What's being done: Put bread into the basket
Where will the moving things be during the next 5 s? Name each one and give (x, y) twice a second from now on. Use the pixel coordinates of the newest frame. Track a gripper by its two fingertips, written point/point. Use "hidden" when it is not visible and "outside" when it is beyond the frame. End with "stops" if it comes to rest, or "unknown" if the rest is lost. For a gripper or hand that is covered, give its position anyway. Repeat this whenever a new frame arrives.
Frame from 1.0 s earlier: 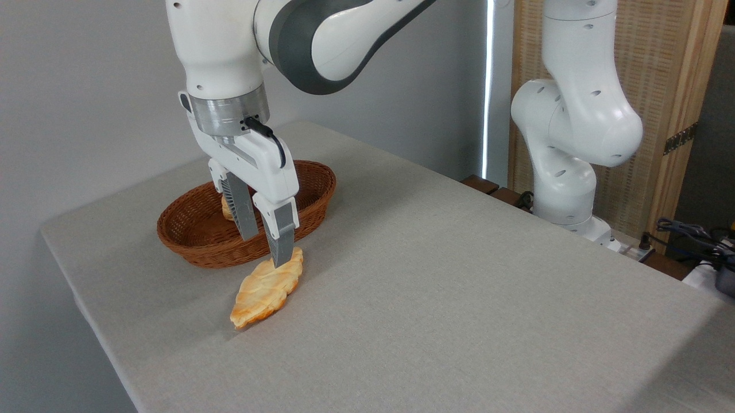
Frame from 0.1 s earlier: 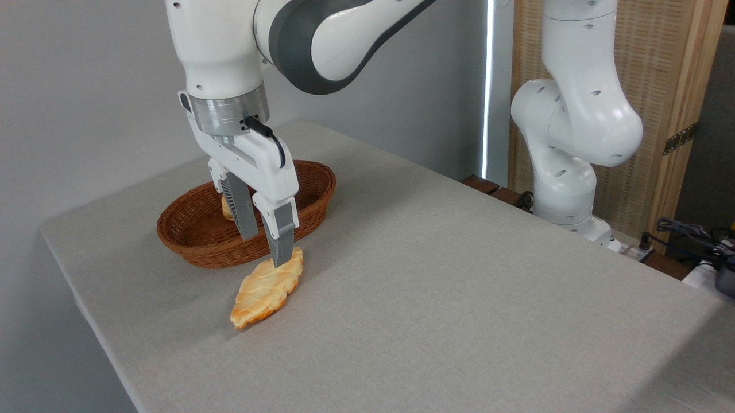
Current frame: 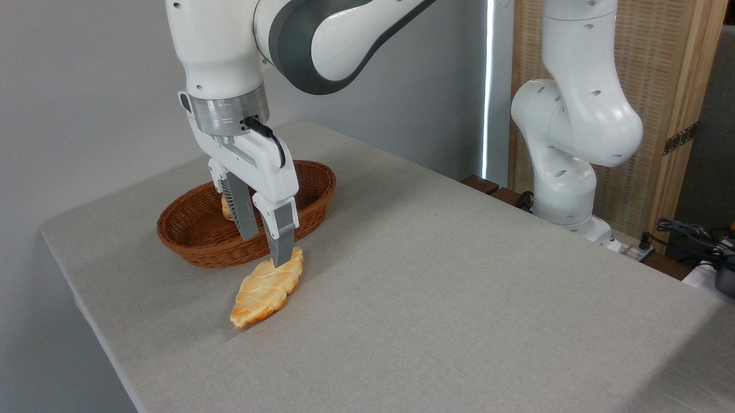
robot gripper: (246, 240)/(277, 267) (249, 240)/(280, 267) (252, 237)/(283, 264) (239, 253)/(283, 272) (232, 272)/(280, 288) (229, 293)/(274, 310) (236, 294)/(282, 312) (242, 294)/(287, 312) (243, 292)/(285, 310) (245, 291)/(281, 309) (248, 289)/(276, 306)

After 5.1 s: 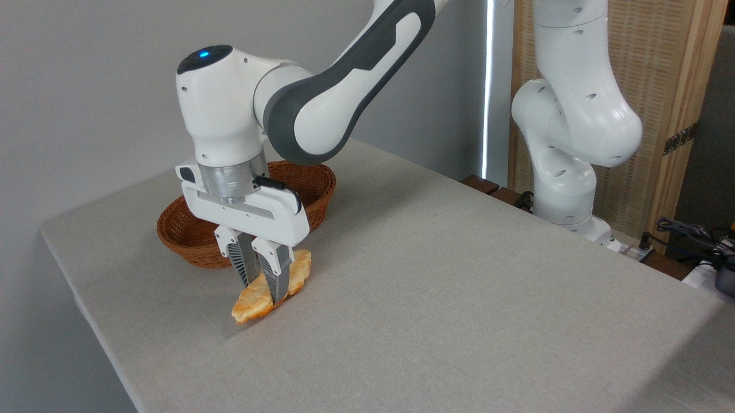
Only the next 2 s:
flat leaf-shaped golden bread: (272, 286) (272, 272) (265, 243) (246, 205) (250, 176)
robot gripper: (248, 289)/(274, 305) (246, 272)/(274, 289) (238, 241)/(265, 262) (219, 200)/(242, 224) (227, 168)/(245, 193)

